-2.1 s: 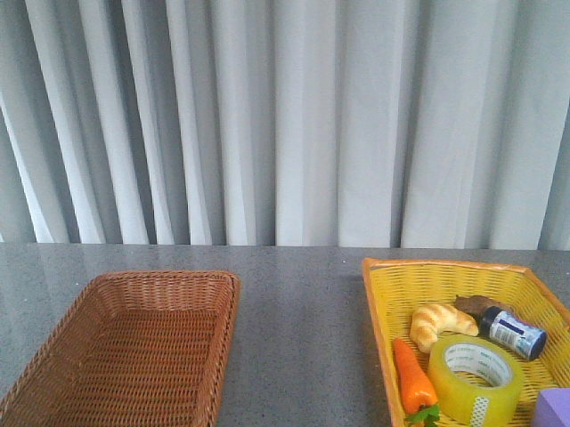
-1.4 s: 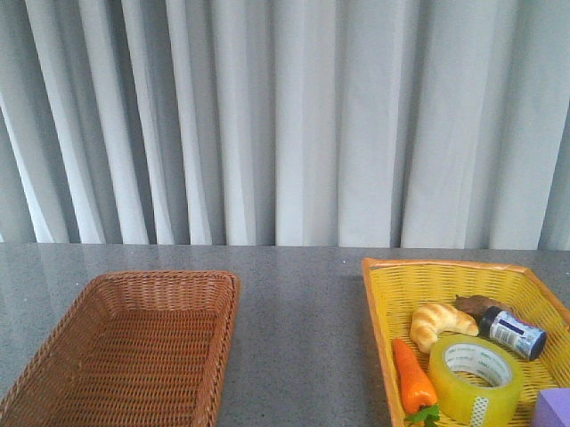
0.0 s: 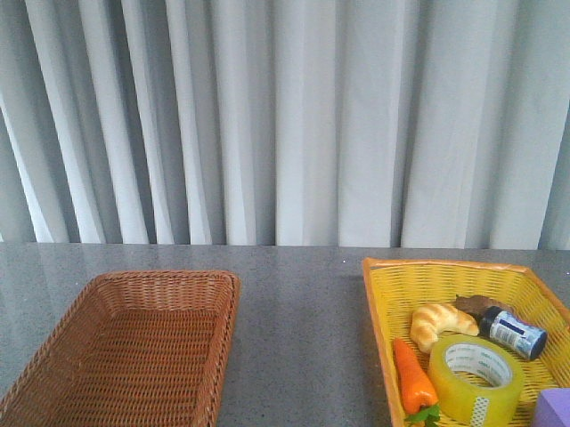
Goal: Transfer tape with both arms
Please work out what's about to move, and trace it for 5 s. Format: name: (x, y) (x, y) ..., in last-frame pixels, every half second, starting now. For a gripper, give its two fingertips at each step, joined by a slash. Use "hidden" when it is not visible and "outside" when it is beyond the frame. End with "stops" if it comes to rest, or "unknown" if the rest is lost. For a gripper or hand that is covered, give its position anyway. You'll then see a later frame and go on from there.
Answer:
robot's right gripper: outside outside outside outside outside outside outside (492, 323)/(533, 322) (483, 361)/(522, 360) (484, 379)/(515, 378) (491, 381)/(507, 380)

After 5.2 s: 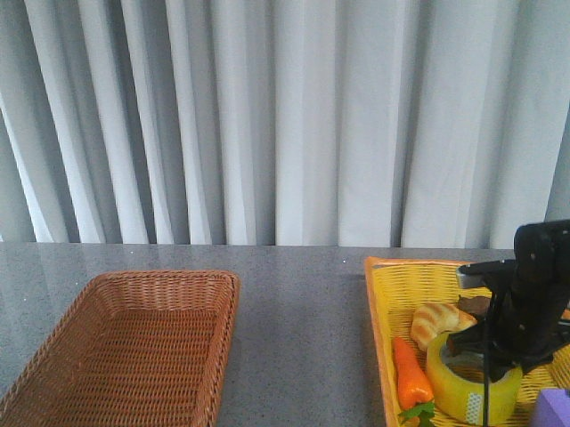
yellow tape roll: (474, 378) (395, 321) (336, 310) (307, 368) (308, 375) (308, 381) stops
robot's left gripper: outside outside outside outside outside outside outside outside outside (40, 192)/(96, 200) (196, 241)/(237, 256)
robot's right gripper: (496, 376)/(511, 375) (437, 275)/(451, 274) (329, 308)/(341, 303) (324, 354)/(335, 348) (325, 368)/(336, 362) (307, 357)/(331, 345) (341, 252)/(367, 245) (546, 118)/(557, 117) outside stops

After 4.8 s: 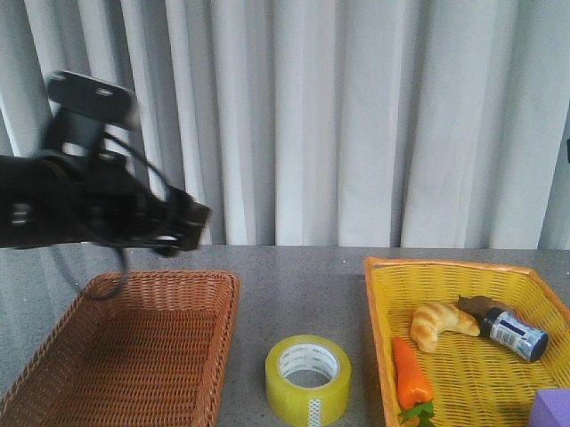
yellow tape roll: (308, 381) (308, 381) (308, 381) (308, 381) (308, 381) (308, 381) (307, 382) (308, 358) (290, 247) (187, 221) (129, 297)
robot's left gripper: (156, 203)/(202, 220) (233, 296)/(267, 310) (275, 323)/(306, 342) (274, 342)/(305, 360) (271, 356)/(303, 371) (271, 357)/(297, 368) (278, 360)/(290, 365) (279, 346)/(290, 351) (265, 211)/(279, 215) (118, 177)/(134, 181) (93, 281)/(108, 283)

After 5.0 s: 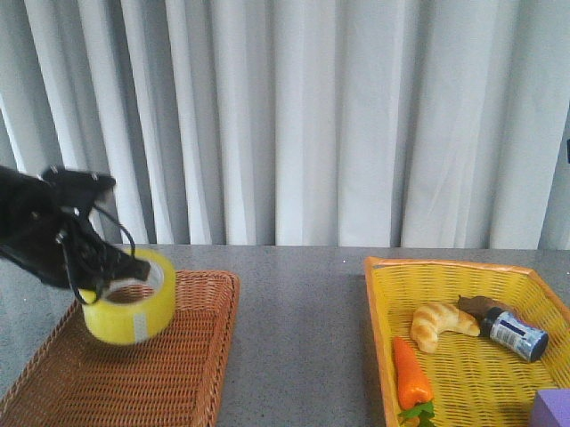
yellow tape roll: (128, 297) (148, 354) (146, 358) stops
robot's left gripper: (93, 282)/(108, 284) (114, 337)/(128, 339) (111, 338)/(129, 341) (102, 327)/(131, 329) (100, 184)/(127, 184) outside outside outside outside outside outside

